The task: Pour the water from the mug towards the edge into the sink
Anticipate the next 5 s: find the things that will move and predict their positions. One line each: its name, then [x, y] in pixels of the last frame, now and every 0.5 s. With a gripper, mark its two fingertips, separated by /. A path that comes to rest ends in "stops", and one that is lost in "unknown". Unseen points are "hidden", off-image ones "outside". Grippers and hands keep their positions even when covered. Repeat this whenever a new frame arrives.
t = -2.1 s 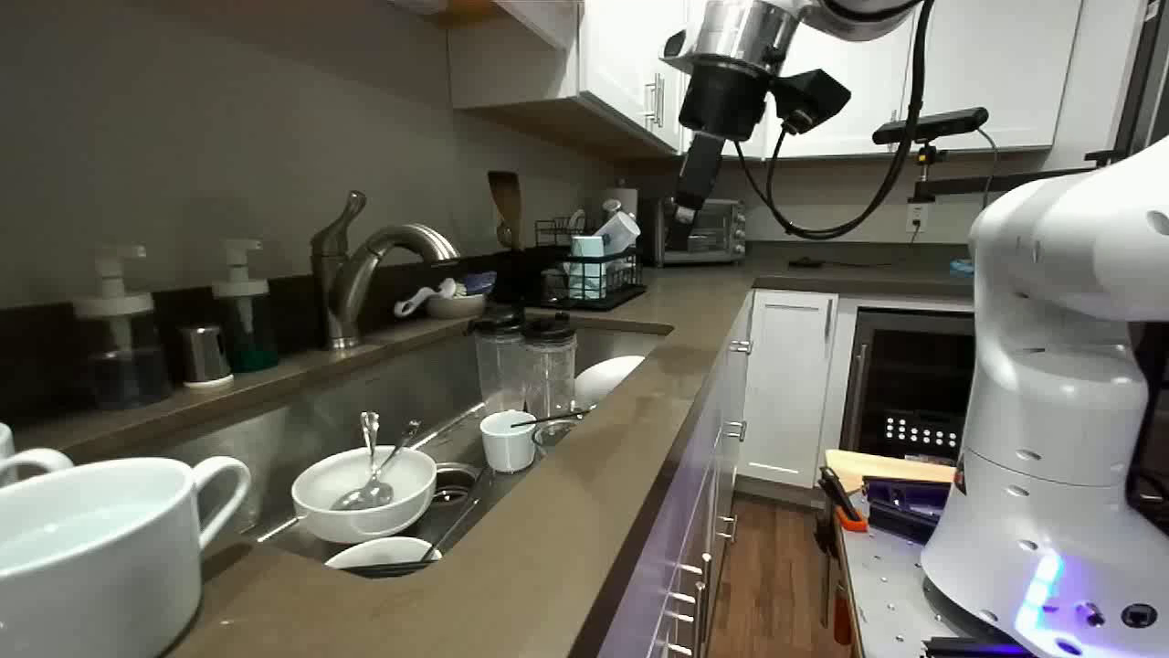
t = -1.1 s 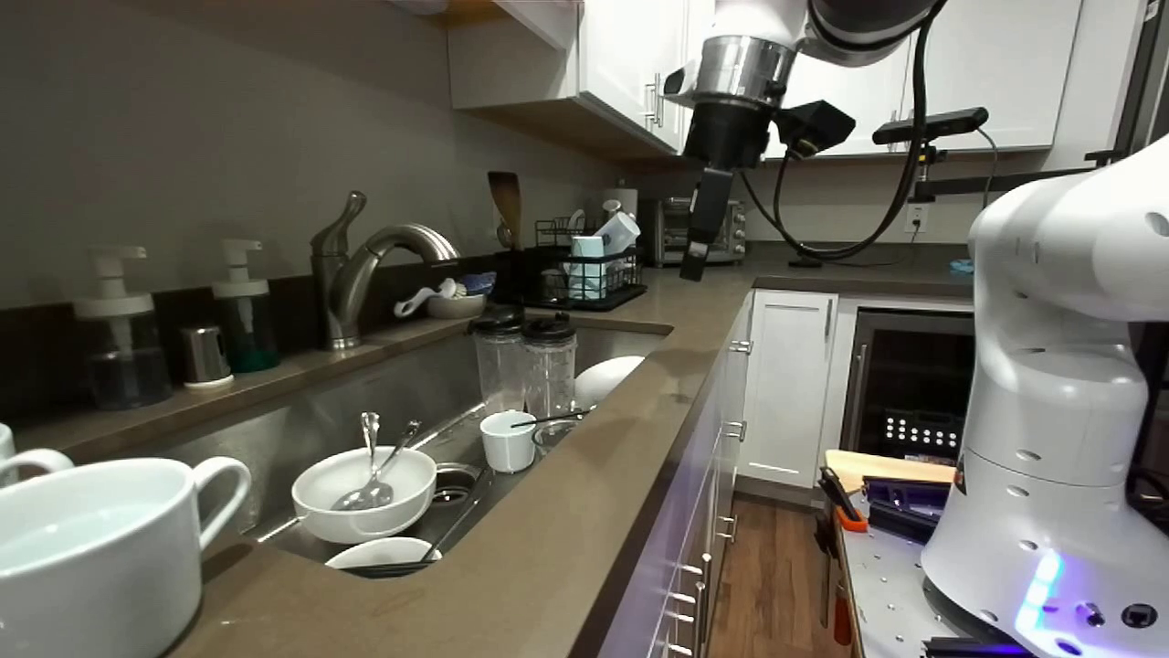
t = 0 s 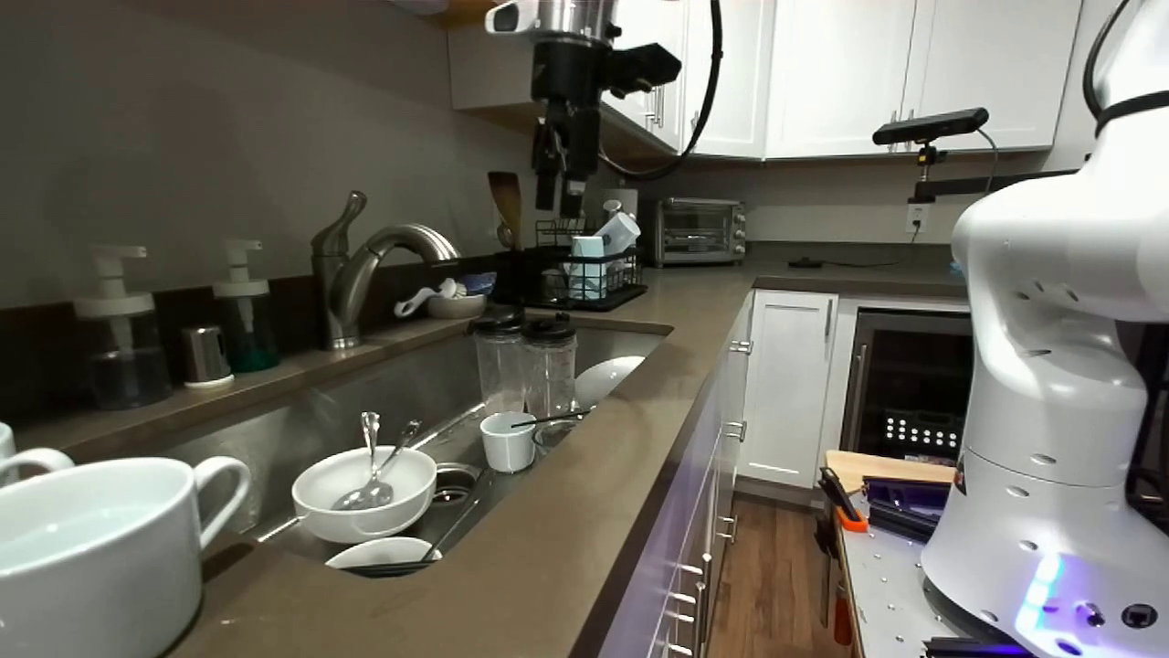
large white mug: [95, 556] [95, 556] [95, 556] [95, 556] [95, 556] [95, 556] [93, 557] [82, 563] [74, 569] stops
black robot gripper: [544, 208]/[570, 218] [472, 244]/[510, 255] [406, 283]/[462, 297] [347, 326]/[424, 344] [339, 334]/[420, 352] [285, 403]/[383, 421] [193, 434]/[299, 460] [151, 455]/[263, 484] [176, 483]/[292, 502] [160, 497]/[275, 523] [128, 515]/[242, 553]

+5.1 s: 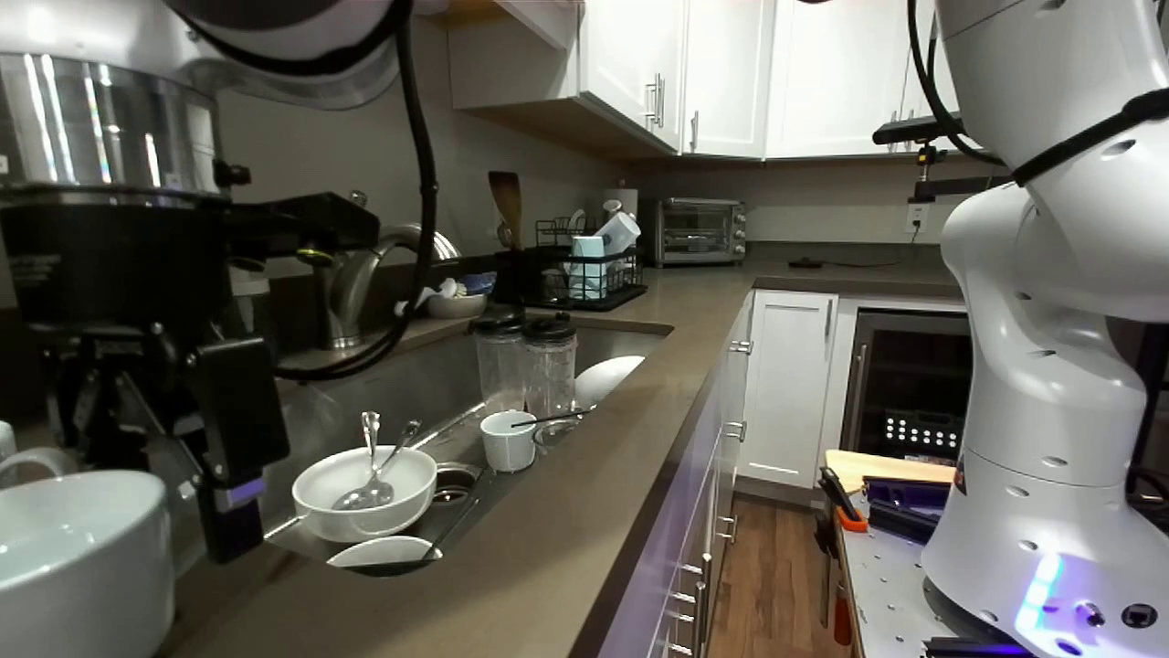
large white mug: [73, 570] [42, 591] [11, 612] [19, 600] [29, 592] [30, 591] [31, 590] [28, 592] [19, 598] [13, 604] [24, 592]
black robot gripper: [124, 517]/[237, 557] [91, 571]/[192, 608] [58, 625]/[146, 656] [83, 601]/[140, 634] [118, 578]/[164, 610] [127, 550]/[189, 586] [120, 534]/[212, 573] [84, 559]/[186, 604] [70, 594]/[146, 639] [83, 606]/[121, 638] [106, 585]/[136, 612]

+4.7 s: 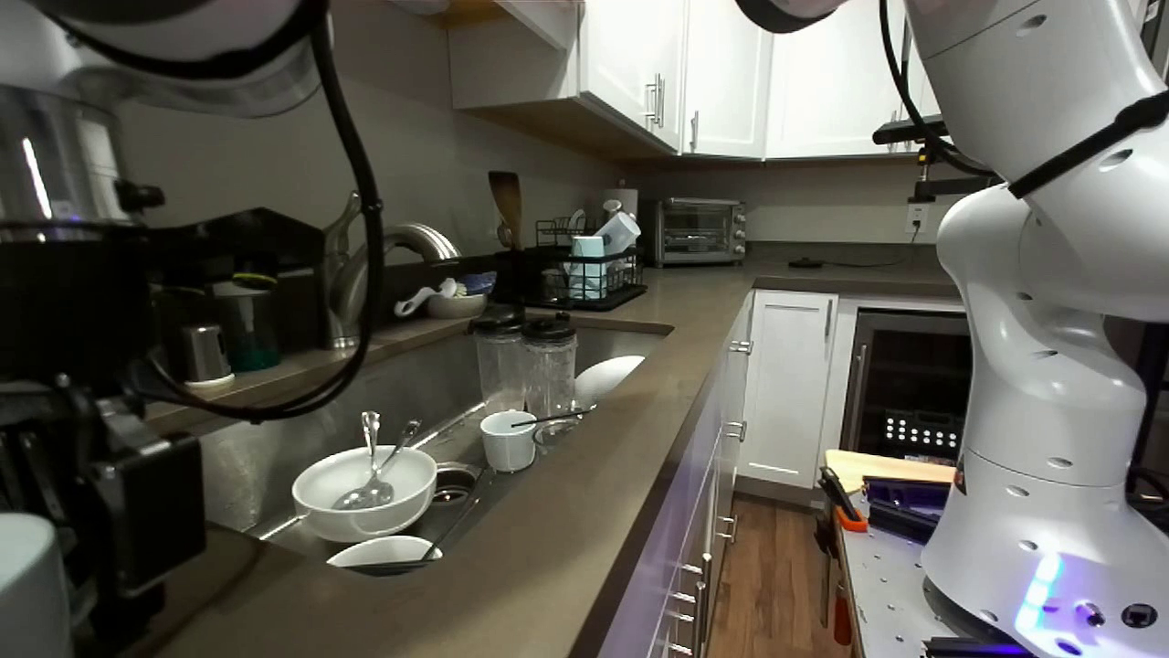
large white mug: [16, 601] [31, 584] [49, 578] [53, 579] [53, 579] [51, 581] [45, 584] [46, 583] [49, 580] [58, 566] [64, 557]
black robot gripper: [93, 601]/[126, 631] [117, 571]/[146, 596] [144, 552]/[175, 574] [149, 530]/[222, 552] [146, 533]/[217, 555] [141, 542]/[203, 565] [136, 561]/[175, 584] [135, 561]/[167, 582] [135, 554]/[166, 574] [149, 524]/[177, 542] [158, 509]/[186, 526]

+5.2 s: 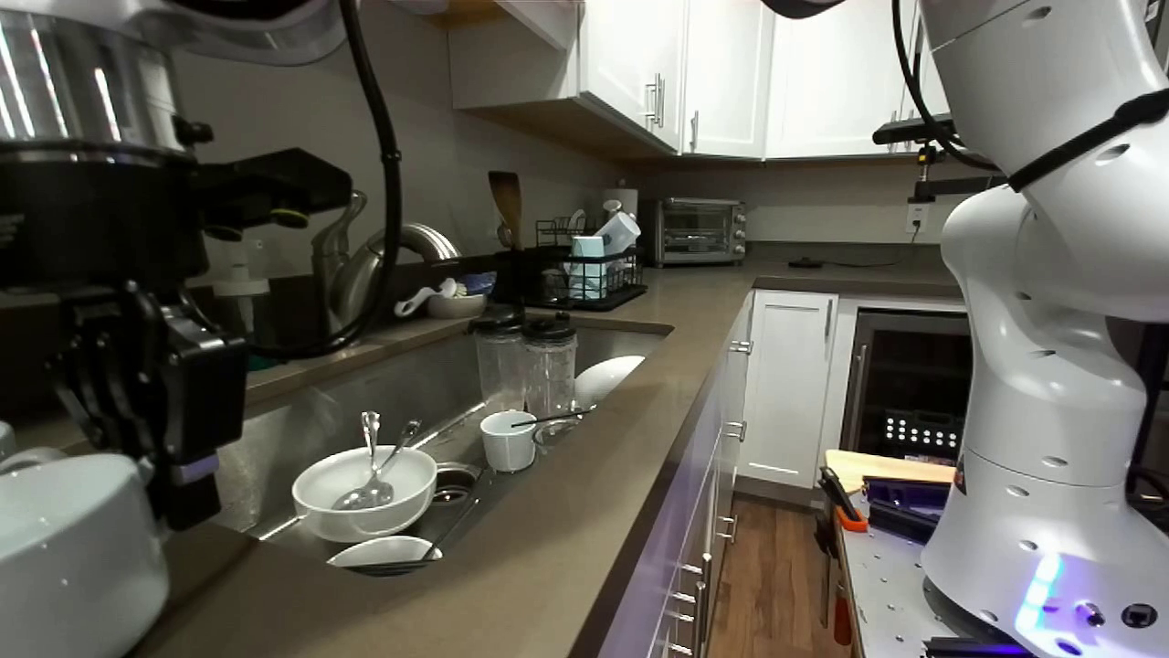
black robot gripper: [159, 512]/[186, 528] [159, 512]/[186, 528] [158, 514]/[186, 530] [158, 516]/[186, 532] [157, 519]/[187, 535] [157, 525]/[189, 541] [153, 525]/[193, 544] [146, 524]/[198, 545] [141, 525]/[192, 547] [140, 525]/[186, 547] [130, 518]/[205, 543]

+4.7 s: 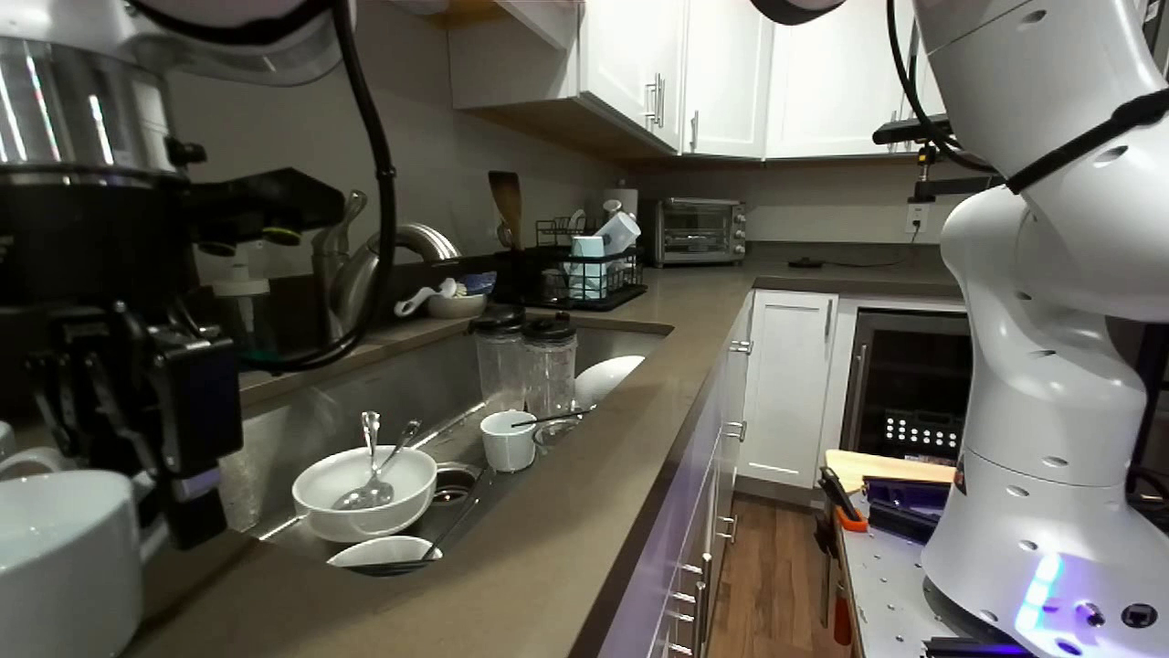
black robot gripper: [137, 523]/[199, 547] [125, 514]/[210, 540] [119, 511]/[213, 538] [114, 510]/[209, 537] [125, 518]/[191, 542] [134, 527]/[166, 547] [126, 526]/[155, 545] [116, 518]/[144, 535] [110, 506]/[137, 523] [116, 505]/[144, 521] [129, 499]/[156, 515]

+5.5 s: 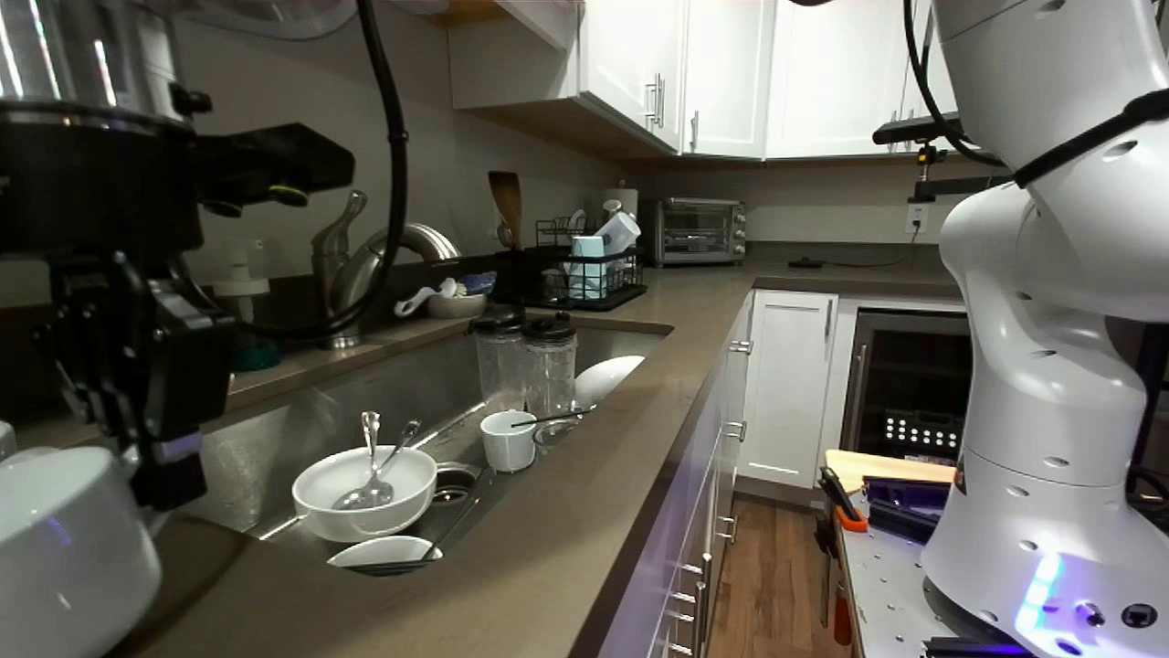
large white mug: [57, 554] [54, 547] [60, 537] [108, 500] [173, 457] [247, 426] [311, 424] [366, 405] [415, 366] [454, 339] [466, 331]
black robot gripper: [141, 493]/[168, 510] [136, 485]/[164, 502] [145, 472]/[172, 487] [209, 437]/[233, 450] [279, 401]/[301, 412] [332, 380]/[352, 391] [383, 382]/[401, 393] [429, 366]/[445, 376] [466, 332]/[481, 341] [494, 307]/[508, 314] [502, 296]/[515, 303]

